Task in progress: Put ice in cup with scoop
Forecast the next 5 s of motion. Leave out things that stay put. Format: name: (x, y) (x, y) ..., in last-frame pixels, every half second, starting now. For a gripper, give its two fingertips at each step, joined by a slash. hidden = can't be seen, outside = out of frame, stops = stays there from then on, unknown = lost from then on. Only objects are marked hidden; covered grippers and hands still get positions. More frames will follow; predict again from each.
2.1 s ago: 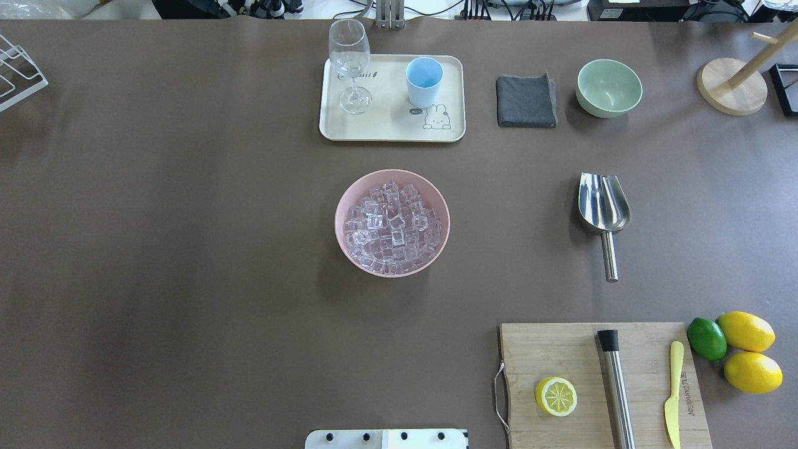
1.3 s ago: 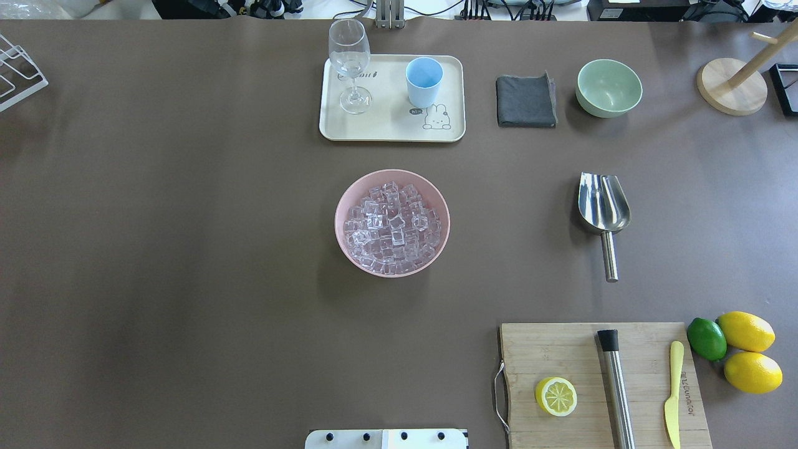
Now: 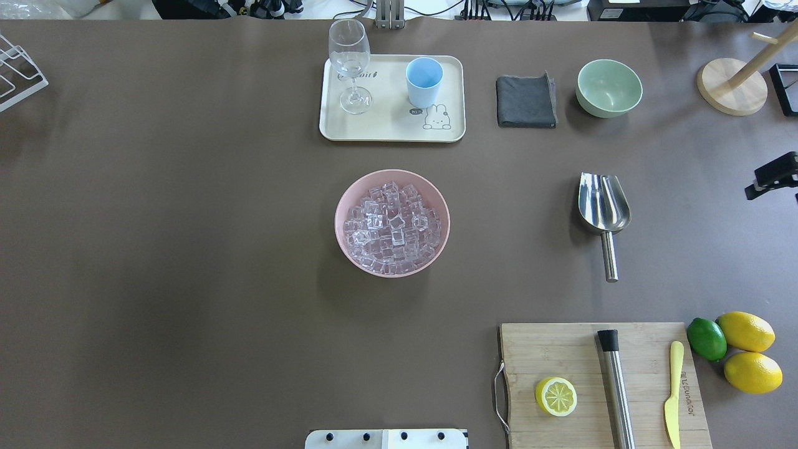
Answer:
metal ice scoop: (605, 216) (605, 216) (605, 216) (605, 216) (605, 216) (605, 216) (607, 213) (610, 208) (607, 183) (600, 155) (578, 141)
robot's left gripper: outside (21, 162)/(59, 178) (79, 172)/(109, 195) (143, 188)/(164, 222) (225, 212)/(238, 254) (268, 221)/(278, 261) (294, 206)/(300, 246) (326, 197)/(329, 237) (339, 212)/(337, 253) (342, 206)/(340, 248) (350, 202)/(350, 244)
robot's right gripper: (756, 197)/outside (656, 225)/(703, 237) (608, 256)/(656, 264) (587, 259)/(633, 265) (586, 262)/(627, 267) (593, 266)/(610, 268) (595, 267)/(612, 269) (604, 263)/(615, 265) (624, 237)/(635, 234) (639, 216)/(648, 209) (624, 193)/(632, 185)

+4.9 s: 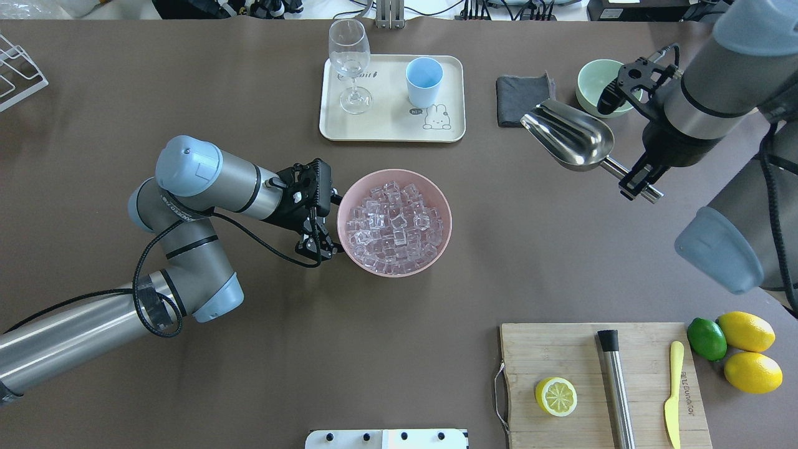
metal ice scoop: (580, 142) (565, 134) (572, 160) (569, 170) (540, 172) (508, 184) (490, 190) (474, 198) (461, 206) (451, 210) (444, 211)
robot's right gripper: (626, 197)/(635, 189) (613, 187)/(622, 178) (636, 196)/(641, 185) (656, 189)/(656, 176) (616, 176)/(616, 164) (578, 186)/(576, 174) (565, 199)/(564, 187) (549, 204)/(549, 193) (539, 215)/(539, 203) (524, 223)/(525, 211) (520, 223)/(521, 211)

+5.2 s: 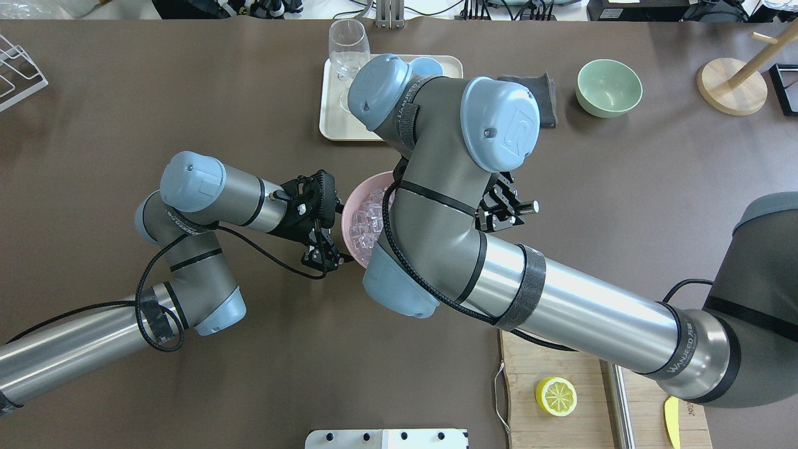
metal ice scoop: (441, 212) (434, 211) (427, 210) (420, 208) (416, 205) (421, 204) (428, 208) (431, 213) (428, 213) (424, 208) (430, 185)
pink bowl of ice: (398, 224) (398, 222) (399, 220) (399, 210) (399, 196) (398, 191) (401, 194) stops
small portion of clear ice cubes: (382, 226) (379, 223) (377, 221) (377, 212) (377, 201) (381, 200) (385, 203) (388, 206) (387, 207) (386, 200) (393, 175)
robot's left gripper: (355, 211)/(356, 253) (355, 211)/(356, 253) (355, 211)/(356, 254) (355, 211)/(356, 254) (354, 212)/(354, 254) (353, 212)/(354, 254) (336, 196)/(341, 236) (335, 188)/(345, 227) (350, 192)/(362, 231) (353, 195)/(366, 234) (356, 201)/(368, 240)
robot's right gripper: (518, 222)/(518, 211) (508, 221)/(509, 210) (497, 218)/(498, 207) (487, 217)/(489, 206) (477, 217)/(480, 206) (475, 217)/(478, 206) (476, 224)/(479, 213) (485, 232)/(488, 221) (483, 236)/(486, 225) (476, 236)/(480, 225) (487, 228)/(491, 218)

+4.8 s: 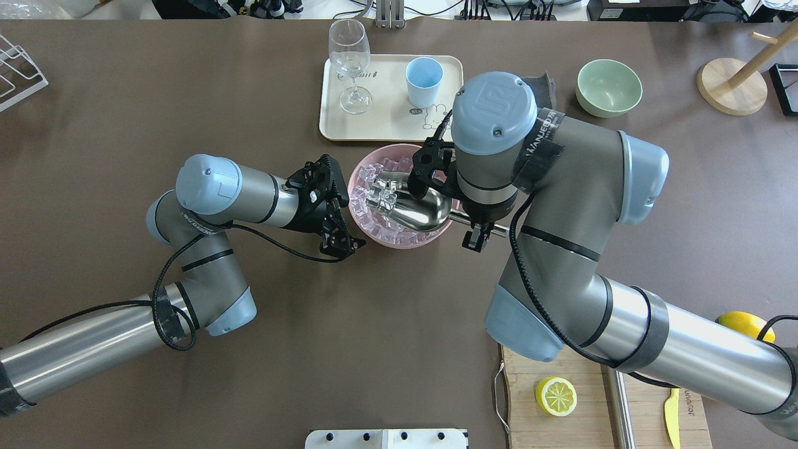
metal ice scoop: (421, 205) (446, 152) (482, 96) (496, 58) (494, 58) (487, 67) (481, 72) (472, 75) (464, 85) stops
small portion of clear ice cubes: (385, 196) (411, 140) (462, 89) (497, 73) (494, 68) (487, 70) hidden hidden (456, 92) (443, 86) hidden
robot's left gripper: (355, 199)/(367, 238) (355, 202)/(367, 241) (341, 194)/(352, 233) (285, 175)/(300, 211) (225, 145)/(249, 177) (173, 129)/(203, 156) (122, 130)/(159, 154) (77, 142)/(120, 158) (10, 150)/(59, 156) outside/(21, 161) outside
robot's right gripper: (481, 236)/(485, 225) (502, 194)/(507, 184) (524, 157)/(532, 148) (539, 124)/(548, 117) (523, 118)/(533, 113) (514, 115)/(525, 111) (516, 109)/(527, 104) (503, 111)/(514, 105) (502, 124)/(512, 118) (496, 120)/(506, 114) (490, 111)/(499, 105)

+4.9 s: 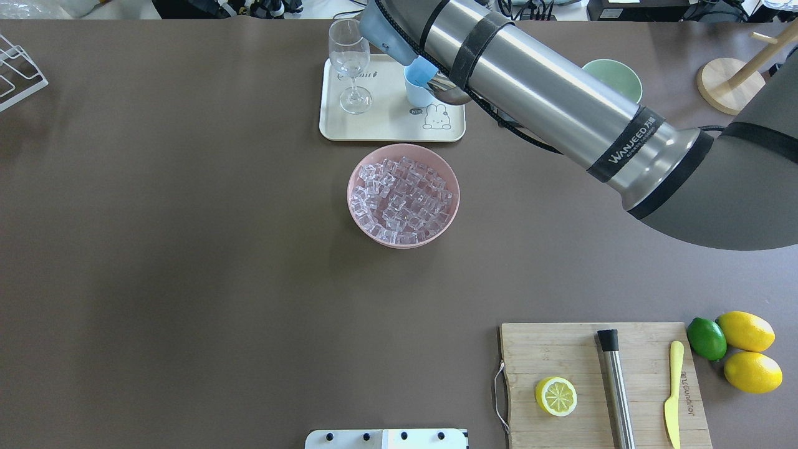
metal ice scoop: (454, 82) (493, 87) (533, 93) (573, 115) (613, 172) (601, 207) (591, 228) stops
robot's right gripper: (490, 112)/(500, 106) (492, 104)/(501, 98) (536, 113)/(547, 107) (597, 168)/(609, 165) (612, 228)/(624, 228) (603, 262)/(615, 263) (593, 285)/(604, 286) (592, 286)/(605, 286) (586, 253)/(633, 256) (661, 176)/(714, 180) outside

